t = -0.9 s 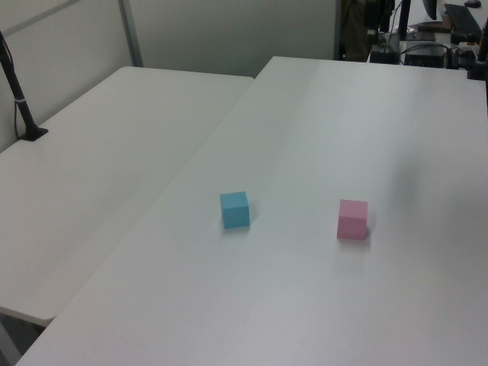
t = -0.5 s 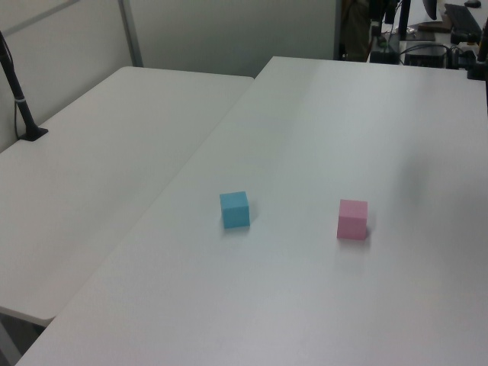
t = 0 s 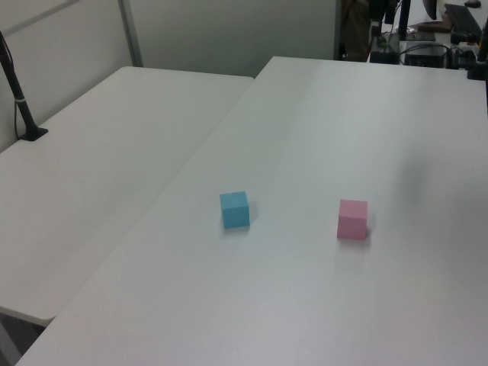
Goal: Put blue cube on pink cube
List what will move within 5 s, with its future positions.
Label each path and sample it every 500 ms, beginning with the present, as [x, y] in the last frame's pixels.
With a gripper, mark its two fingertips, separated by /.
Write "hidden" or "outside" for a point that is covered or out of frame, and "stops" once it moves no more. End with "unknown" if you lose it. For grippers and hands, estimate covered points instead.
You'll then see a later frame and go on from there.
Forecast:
blue cube: [235, 210] [235, 210] [235, 210] [235, 210] [235, 210] [235, 210] [235, 210] [233, 208] [247, 139] [302, 142] [347, 161]
gripper: [390, 25]/[377, 37] [383, 34]/[371, 46] [333, 73]/[329, 88] [271, 142]/[268, 163] [246, 187]/[242, 210] [237, 182]/[234, 207] [237, 196]/[234, 221] [236, 201]/[234, 216] [238, 127]/[232, 140] [305, 135]/[303, 148] [349, 154]/[349, 167]

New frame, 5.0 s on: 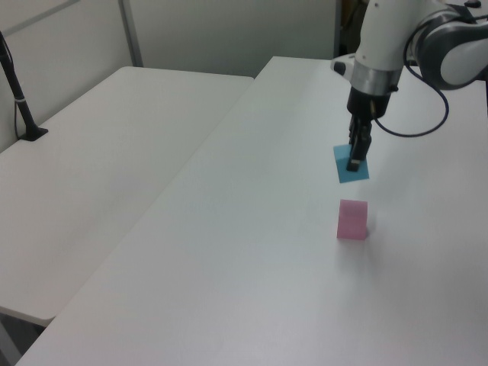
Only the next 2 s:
blue cube: [351, 163] [352, 188] [346, 198] stops
gripper: [351, 156]/[351, 170] [351, 179]/[352, 193] [346, 191]/[346, 206] [349, 185]/[346, 209] [348, 117]/[337, 137]

